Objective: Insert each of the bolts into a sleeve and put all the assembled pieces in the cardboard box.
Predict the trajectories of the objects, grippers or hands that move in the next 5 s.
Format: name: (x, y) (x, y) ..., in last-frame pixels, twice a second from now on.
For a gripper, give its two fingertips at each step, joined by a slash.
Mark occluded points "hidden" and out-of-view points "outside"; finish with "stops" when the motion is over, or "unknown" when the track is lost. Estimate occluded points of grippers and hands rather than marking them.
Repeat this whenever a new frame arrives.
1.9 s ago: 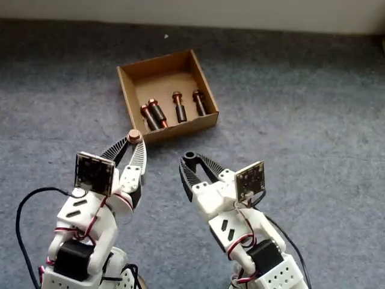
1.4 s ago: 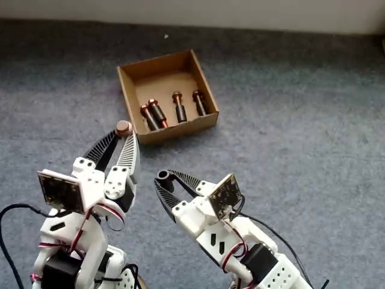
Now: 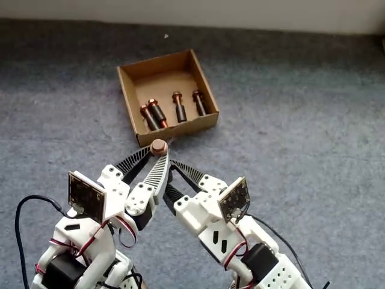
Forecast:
copper bolt: (160, 152) (166, 157) (168, 165) (181, 160) (188, 155) (191, 151) (187, 128) (180, 93) (183, 99) (191, 105) (191, 105)
black sleeve: (167, 173) (169, 170) (170, 172) (183, 166) (189, 161) (191, 157) (188, 134) (181, 99) (184, 103) (192, 111) (192, 111)
copper bolt with black sleeve: (179, 107) (179, 107) (179, 107) (179, 107) (179, 107) (179, 107) (179, 107) (179, 107) (179, 107) (169, 110) (167, 111)
left gripper: (151, 146)/(167, 150) (154, 144)/(176, 155) (129, 142)/(154, 150) (101, 151)/(118, 153) (97, 161)/(109, 162) (106, 171)/(115, 172) stops
right gripper: (158, 169)/(171, 161) (160, 166)/(175, 157) (160, 168)/(175, 160) (173, 162)/(188, 156) (180, 156)/(195, 151) (182, 152)/(198, 147) (177, 128)/(194, 122) (172, 94)/(187, 89) (174, 95)/(189, 92) (184, 104)/(198, 101) (193, 119)/(204, 115)

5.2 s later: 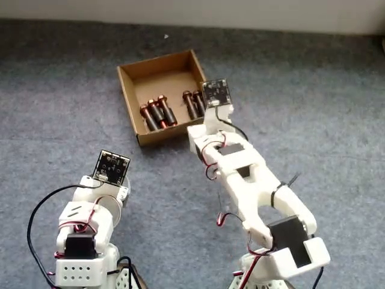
copper bolt: (191, 105) (191, 105) (191, 105) (196, 116) stops
black sleeve: (192, 111) (192, 111) (192, 111) (196, 123) stops
cardboard box: (167, 98) (167, 98) (167, 98) (173, 102) stops
left gripper: (108, 173)/(117, 174) (108, 173)/(117, 174) (108, 173)/(117, 174) (108, 173)/(117, 174) (108, 173)/(117, 174) (108, 173)/(117, 174) (108, 173)/(117, 174) (108, 178)/(116, 179) (106, 190)/(114, 191) (105, 202)/(113, 203) (105, 204)/(112, 205)
right gripper: (197, 127)/(208, 123) (206, 119)/(215, 116) (215, 110)/(223, 109) (217, 119)/(224, 117) (219, 126)/(228, 124) (228, 148)/(237, 146) (237, 170)/(247, 168) (243, 187)/(252, 185) (245, 197)/(253, 196) (246, 207)/(254, 206) (246, 209)/(254, 208)

